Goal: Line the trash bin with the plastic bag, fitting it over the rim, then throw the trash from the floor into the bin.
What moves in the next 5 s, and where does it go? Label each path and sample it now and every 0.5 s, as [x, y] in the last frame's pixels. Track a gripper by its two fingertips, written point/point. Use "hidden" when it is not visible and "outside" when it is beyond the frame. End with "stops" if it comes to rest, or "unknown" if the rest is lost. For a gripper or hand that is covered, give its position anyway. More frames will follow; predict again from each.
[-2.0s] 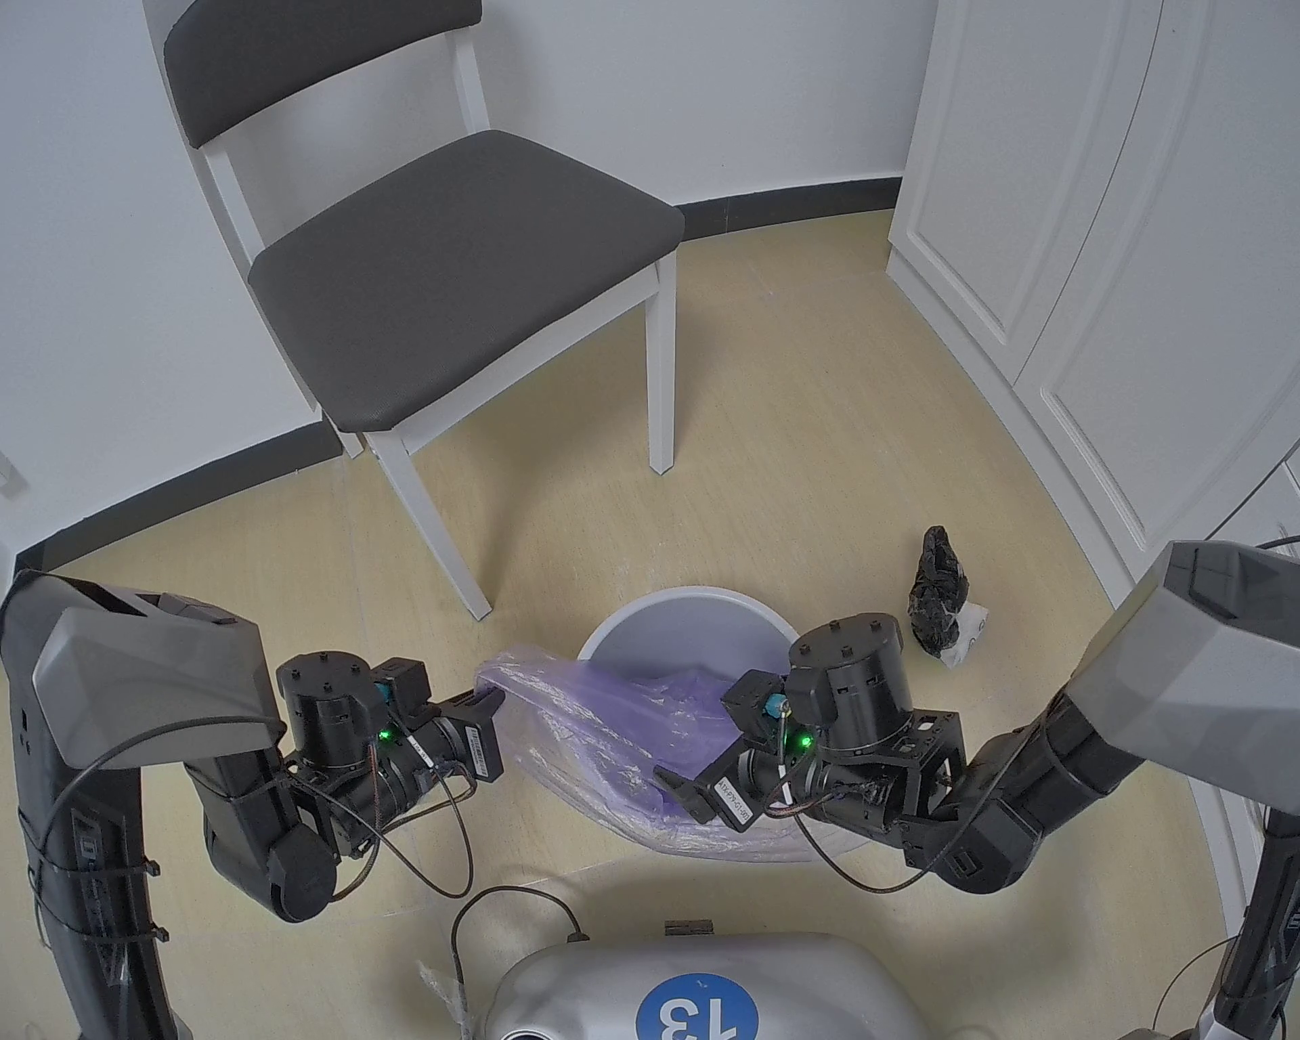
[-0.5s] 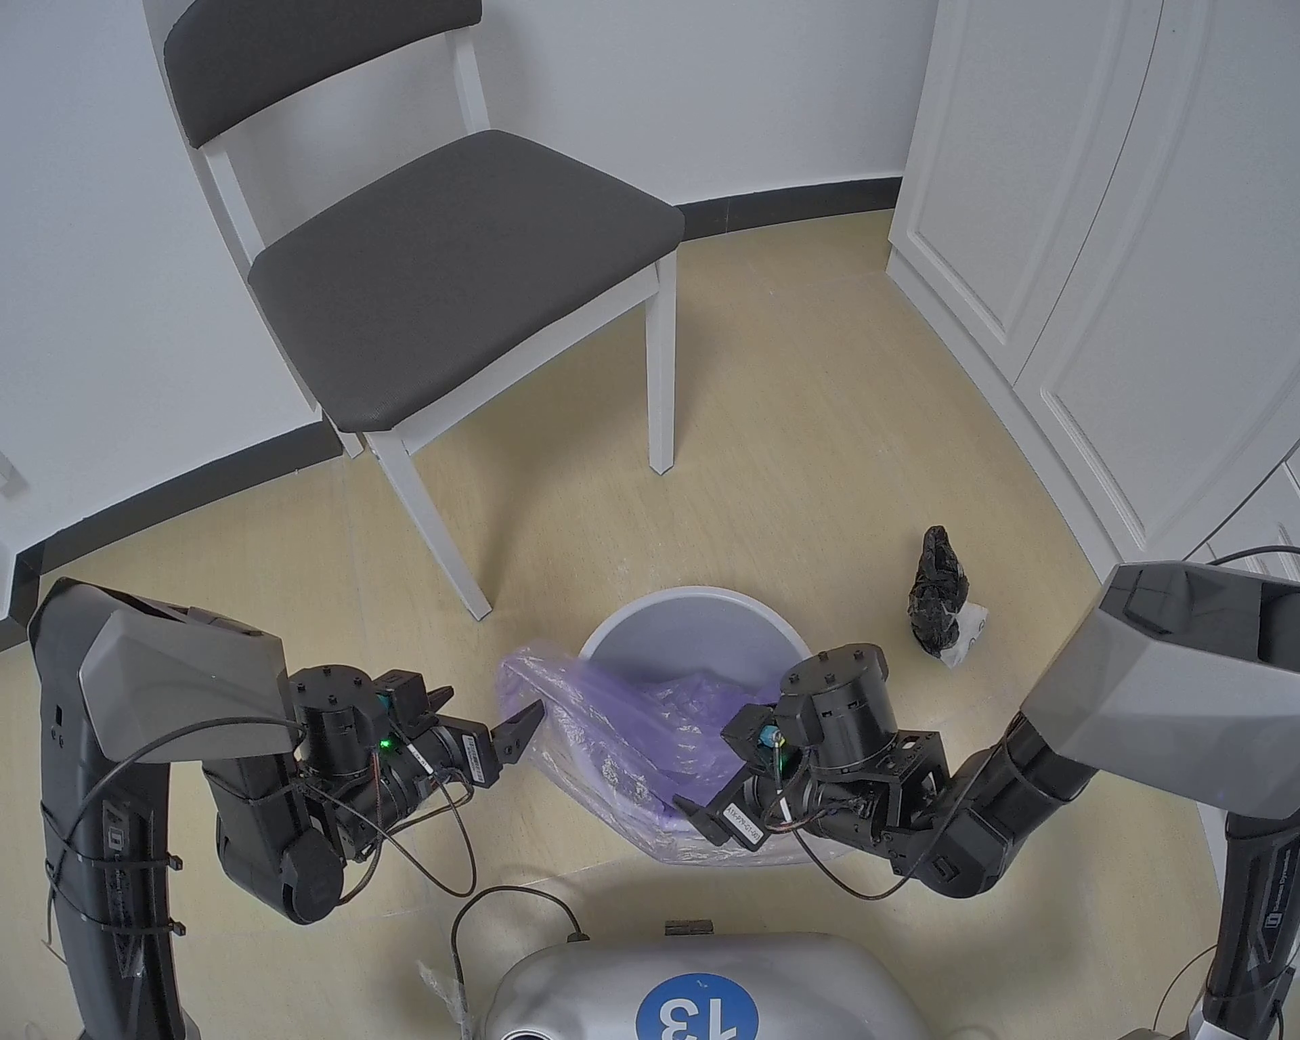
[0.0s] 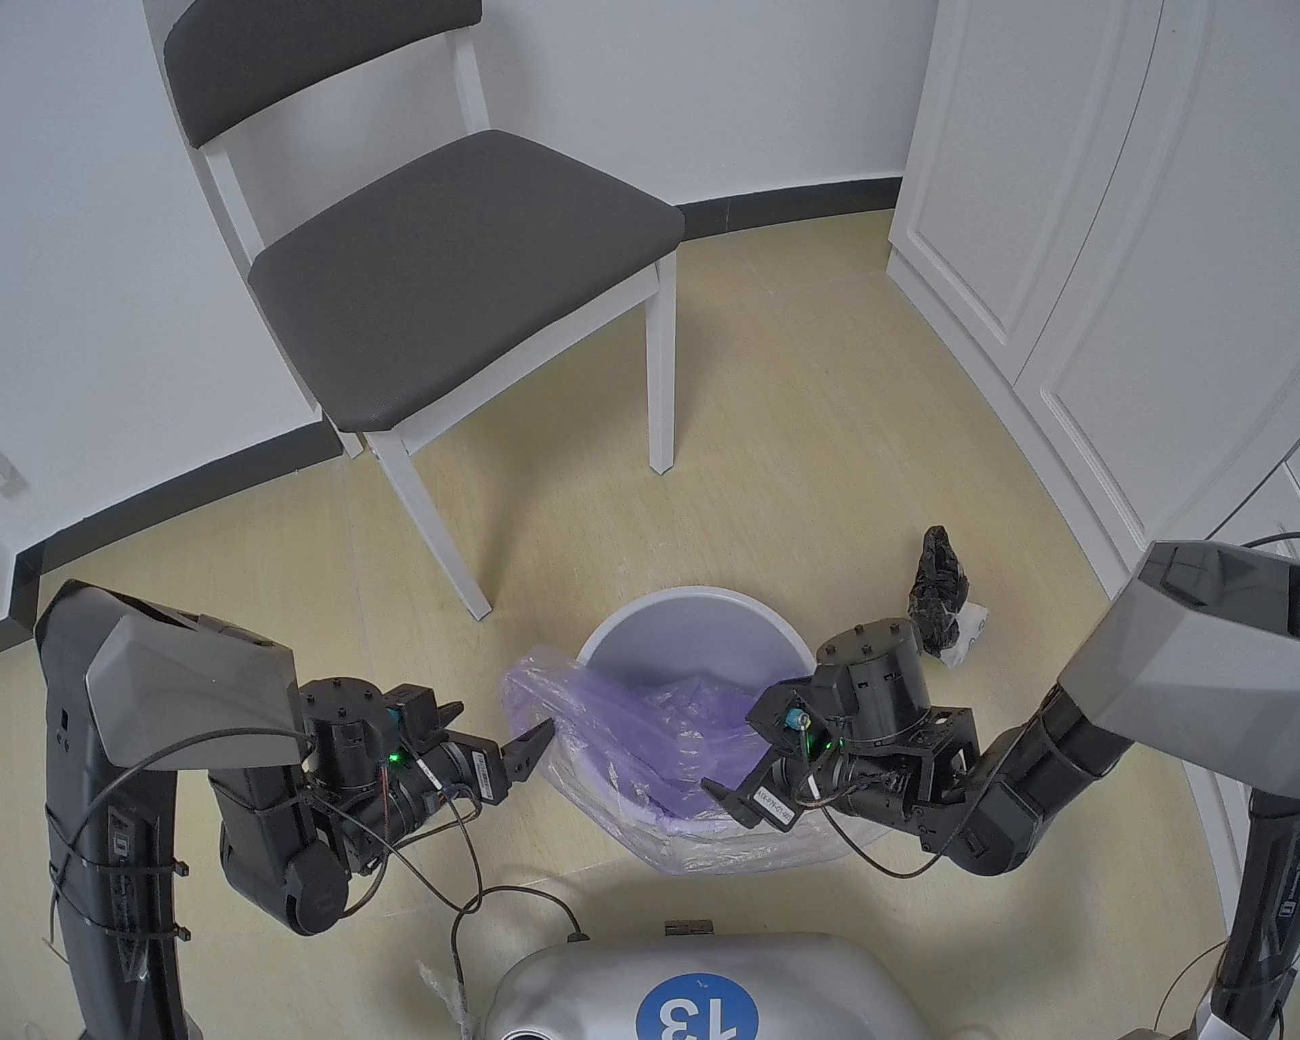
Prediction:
translucent purple plastic bag: [680, 764] [680, 764] [684, 764] [686, 757] [697, 737] [701, 705] [687, 689] [682, 686] [685, 685] [695, 678] [695, 678]
robot's left gripper: [465, 712]/[552, 732] [459, 714]/[546, 734] [455, 715]/[542, 739] [453, 712]/[541, 735] [446, 705]/[533, 727] [442, 689]/[529, 709] [439, 686]/[526, 706] [439, 684]/[526, 704] [439, 678]/[527, 698] [467, 652]/[555, 682] [506, 598]/[594, 638]
robot's right gripper: [707, 781]/[776, 692] [717, 810]/[773, 714] [721, 794]/[773, 702] [741, 735]/[743, 731] [753, 663]/[756, 659] [741, 576]/[745, 573] [710, 557]/[714, 554] [666, 557]/[748, 502] [672, 553]/[761, 505] [698, 557]/[791, 520] [775, 608]/[856, 544]

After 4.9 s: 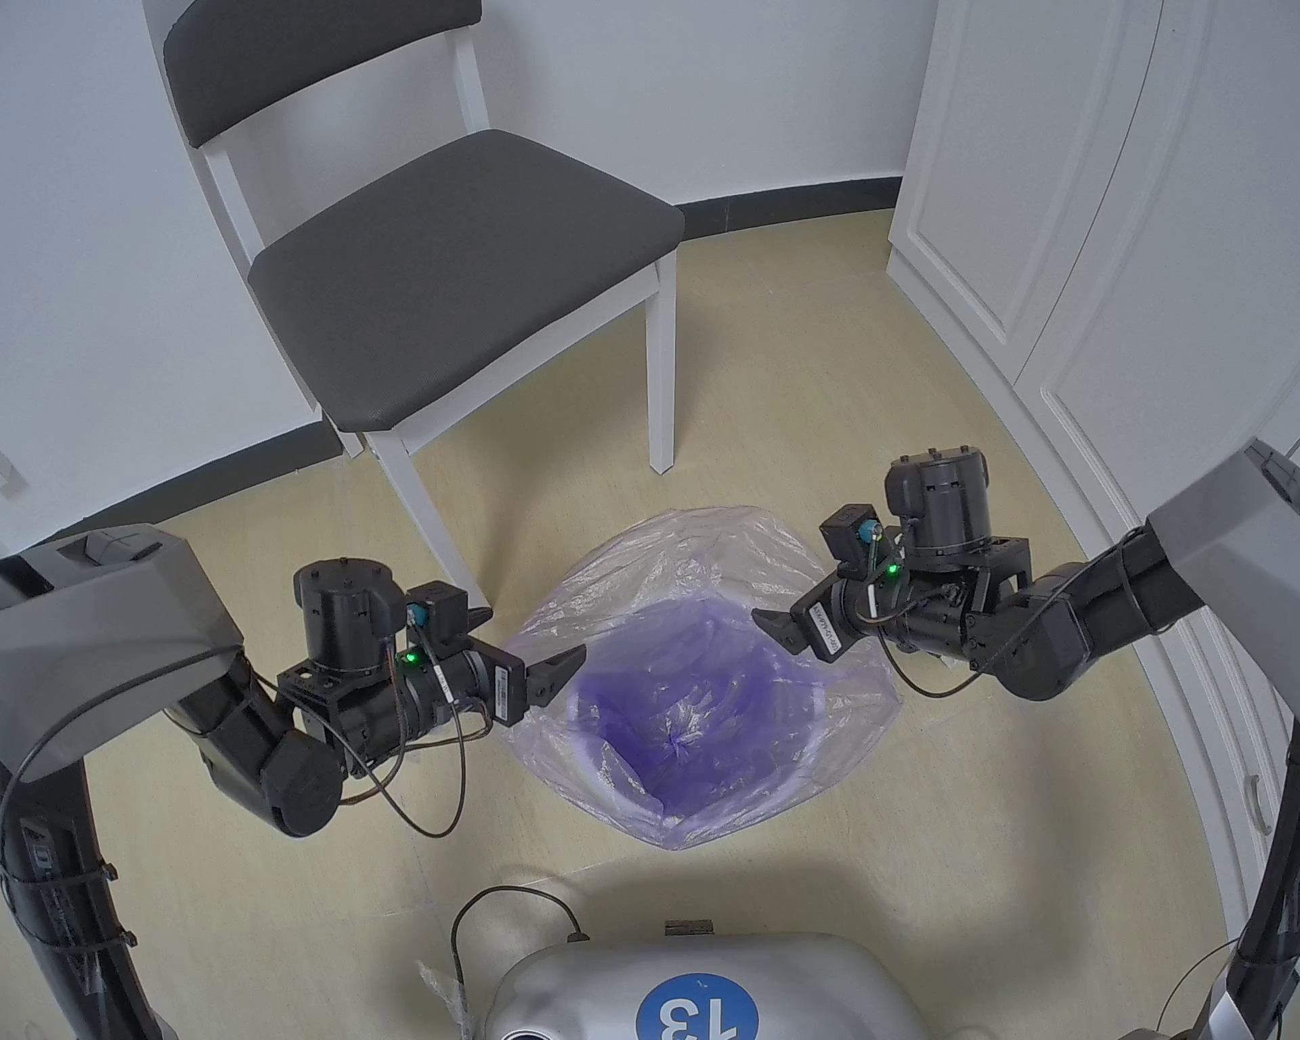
translucent purple plastic bag: [695, 678] [695, 678] [691, 689] [687, 705] [688, 702] [689, 701] [687, 701] [687, 702] [686, 703] [687, 708] [692, 712]
robot's left gripper: [499, 610]/[587, 651] [526, 548]/[610, 580] [511, 554]/[589, 578] [486, 582]/[561, 603] [434, 539]/[514, 556] [439, 583]/[528, 611] [475, 635]/[564, 670] [464, 655]/[550, 688] [465, 674]/[546, 703] [489, 687]/[566, 712] [488, 697]/[565, 722]
robot's right gripper: [764, 609]/[845, 546] [786, 593]/[864, 535] [785, 582]/[860, 538] [778, 602]/[852, 566] [801, 523]/[883, 485] [828, 611]/[908, 556] [826, 664]/[904, 606] [830, 703]/[906, 644] [833, 715]/[906, 661] [824, 723]/[894, 673] [836, 738]/[903, 686]

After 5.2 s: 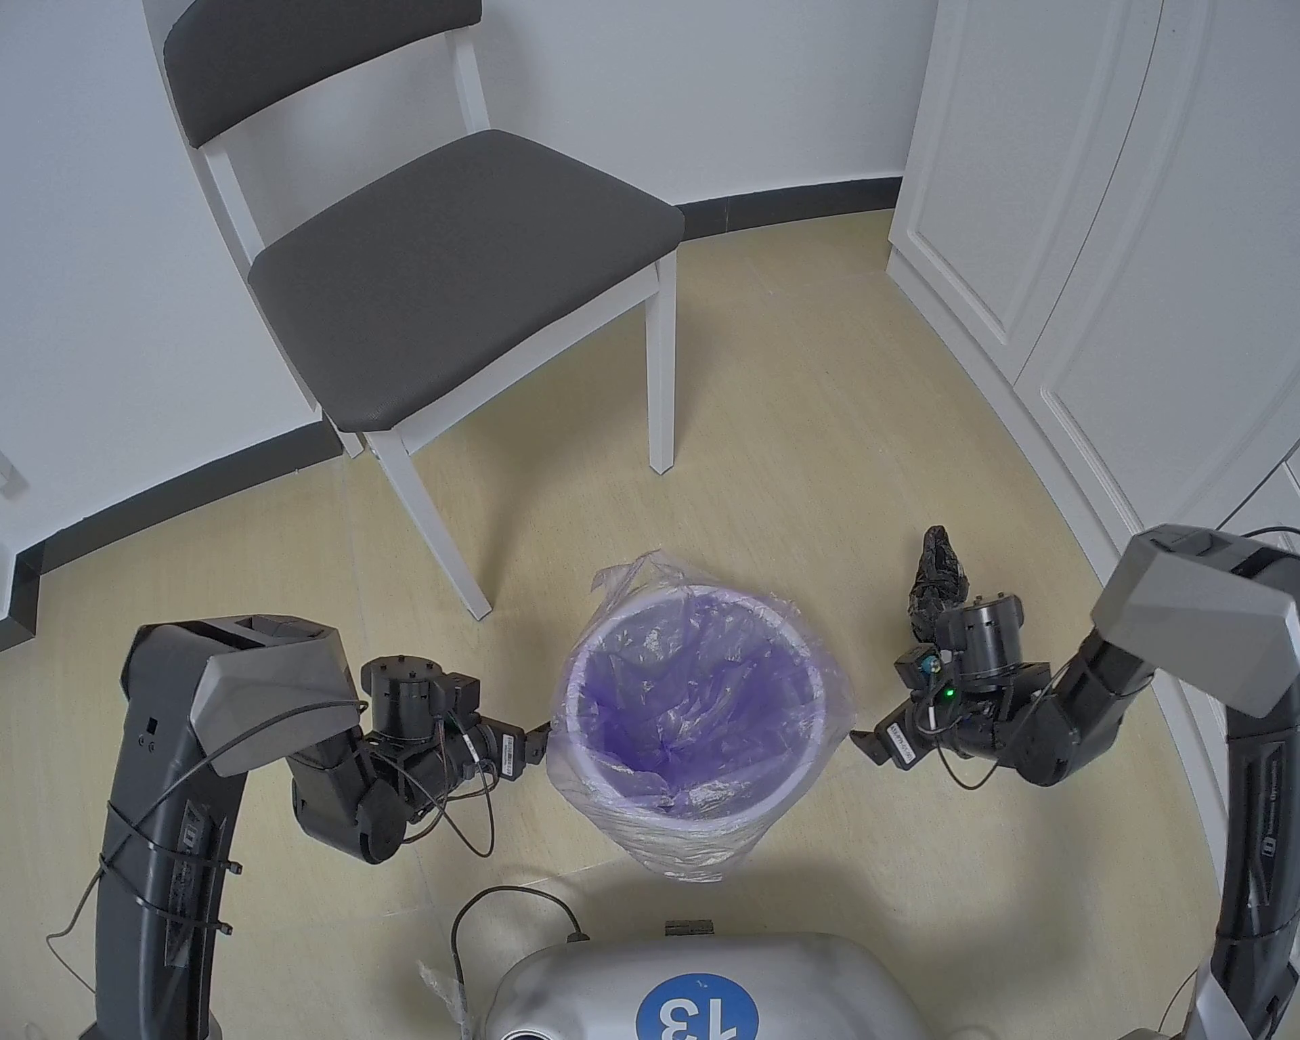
robot's left gripper: [476, 703]/[554, 729] [433, 709]/[518, 734] [365, 682]/[457, 702] [284, 664]/[381, 670] [261, 660]/[357, 660] [248, 664]/[343, 661] [243, 668]/[337, 664] [239, 670]/[332, 667] [231, 673]/[325, 671] [224, 671]/[319, 670] [215, 673]/[310, 673]
robot's right gripper: [860, 727]/[930, 671] [819, 688]/[900, 612] [728, 696]/[817, 622] [673, 740]/[763, 683] [665, 778]/[733, 707] [691, 822]/[741, 743] [704, 794]/[712, 780] [707, 799]/[710, 794] [688, 851]/[730, 761] [710, 810]/[712, 806] [720, 826]/[722, 822]

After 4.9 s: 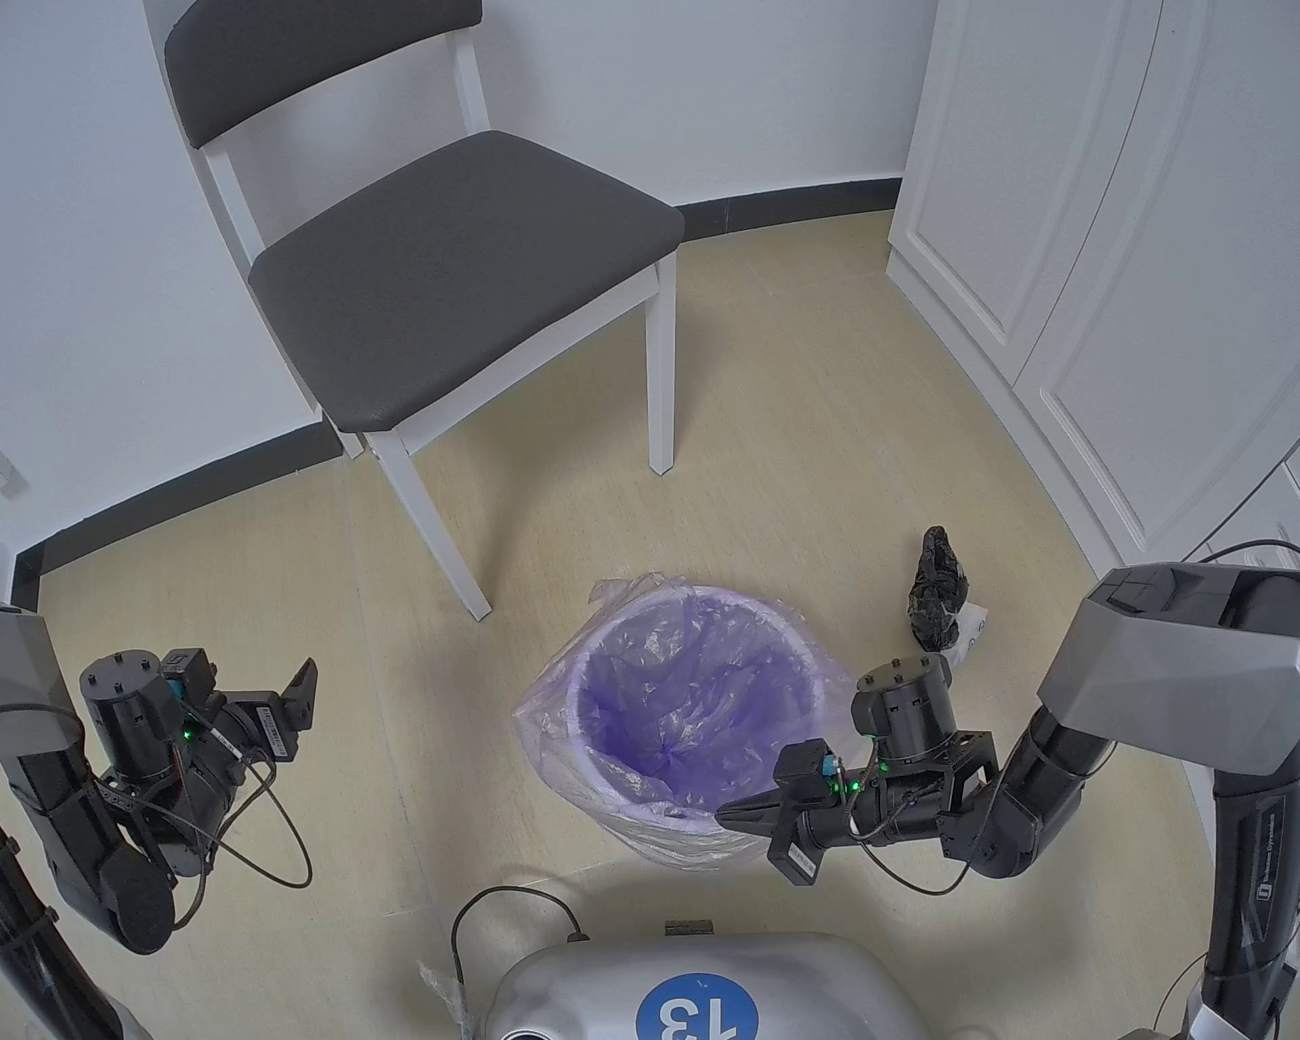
robot's left gripper: [217, 673]/[311, 673] [208, 677]/[302, 677] [204, 681]/[298, 680] [188, 671]/[282, 669] [171, 671]/[263, 667] [196, 676]/[288, 672] [329, 687]/[425, 697] [388, 703]/[481, 715] [381, 720]/[477, 730] [387, 721]/[484, 733] [403, 728]/[504, 742]
robot's right gripper: [720, 823]/[722, 818] [725, 854]/[726, 850] [729, 859]/[731, 855] [788, 836]/[815, 731] [840, 753]/[875, 673] [803, 717]/[850, 666] [804, 734]/[853, 686] [887, 680]/[941, 638] [953, 584]/[1010, 574] [929, 570]/[986, 571] [916, 577]/[967, 596]

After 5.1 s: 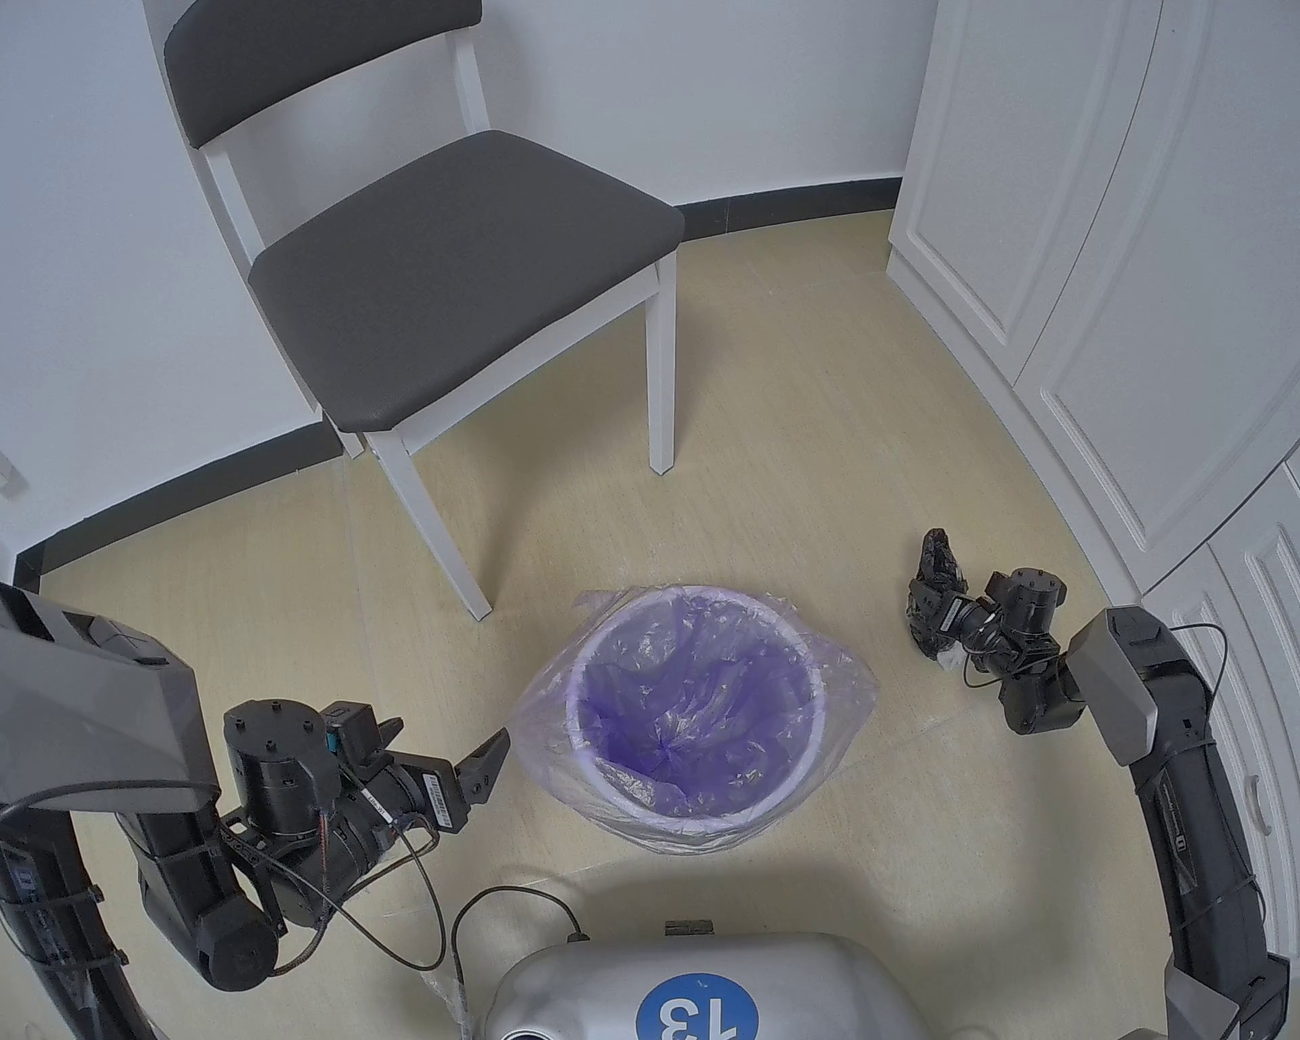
crumpled black wrapper with white label: [940, 601] [934, 609] [947, 620] [945, 620] [959, 542] [862, 599] [766, 656] [689, 703] [691, 712] [692, 711] [685, 730]
robot's left gripper: [406, 728]/[507, 744] [403, 716]/[506, 732] [402, 705]/[507, 722] [400, 698]/[505, 715] [390, 682]/[497, 698] [382, 671]/[488, 686] [376, 668]/[483, 683] stops
robot's right gripper: [916, 582]/[966, 601] [926, 597]/[953, 607] [950, 619]/[954, 620] [943, 601]/[947, 602] [954, 519]/[959, 520] [831, 473]/[837, 472] [682, 642]/[688, 638] [672, 698]/[677, 694] [682, 699]/[687, 697] [679, 701]/[684, 700] [649, 719]/[709, 699]

